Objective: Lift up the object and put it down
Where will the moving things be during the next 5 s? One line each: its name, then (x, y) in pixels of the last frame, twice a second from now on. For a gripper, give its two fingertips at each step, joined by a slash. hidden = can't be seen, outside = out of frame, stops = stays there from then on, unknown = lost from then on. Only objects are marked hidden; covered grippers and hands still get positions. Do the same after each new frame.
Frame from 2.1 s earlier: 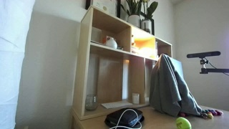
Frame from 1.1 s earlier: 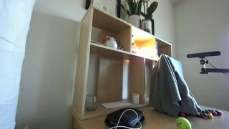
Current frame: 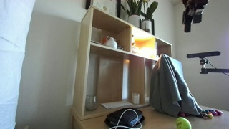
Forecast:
gripper: (186, 32)/(196, 23) (182, 31)/(190, 22) (182, 31)/(190, 22) (179, 35)/(185, 28) (174, 44)/(175, 39) (174, 46)/(171, 40) (173, 46)/(171, 40) (173, 46)/(171, 40) (173, 46)/(171, 40) (174, 50)/(171, 45) (176, 64)/(172, 61)

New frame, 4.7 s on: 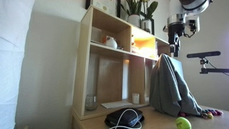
gripper: (175, 57)/(172, 53) (176, 68)/(172, 66) (175, 74)/(170, 73) (174, 75)/(168, 74) (175, 77)/(170, 76) (179, 88)/(175, 89) (188, 98)/(183, 100) (194, 103)/(190, 105) (194, 103)/(190, 106) (192, 105)/(189, 108) (184, 104)/(181, 107)

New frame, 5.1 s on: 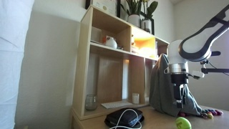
gripper: (183, 104)/(180, 108) (179, 108)/(175, 112) (178, 109)/(174, 113) (178, 109)/(174, 113) (178, 109)/(175, 113) (181, 112)/(177, 116) (184, 117)/(180, 122) (185, 120)/(182, 125) (185, 120)/(182, 125) (186, 121)/(182, 127) (187, 123)/outside

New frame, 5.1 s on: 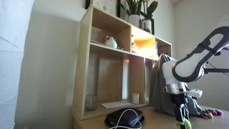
yellow-green tennis ball: (184, 125) (184, 125) (184, 125) (184, 125) (184, 125) (184, 125) (183, 125) (181, 125) (182, 122) (184, 115) (188, 108)
gripper: (187, 123)/outside (187, 123)/outside (187, 123)/outside (187, 123)/outside (187, 123)/outside (187, 124)/outside (187, 127)/outside (185, 126)/outside (185, 124)/(184, 128) (187, 117)/(186, 121) (191, 110)/(189, 113)

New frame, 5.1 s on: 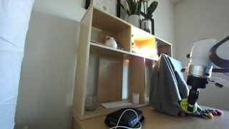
yellow-green tennis ball: (189, 106) (187, 103) (184, 101) (183, 99) (185, 91) (189, 88) (193, 95) (197, 102) (199, 110) (200, 117) (200, 125)
gripper: (191, 108)/(190, 111) (188, 105)/(188, 108) (184, 103)/(184, 106) (185, 102)/(185, 106) (186, 92)/(186, 95) (191, 88)/(192, 91) (198, 88)/(199, 92) (200, 93)/(201, 97) (199, 93)/(201, 99) (199, 94)/(200, 100) (198, 98)/(198, 104)

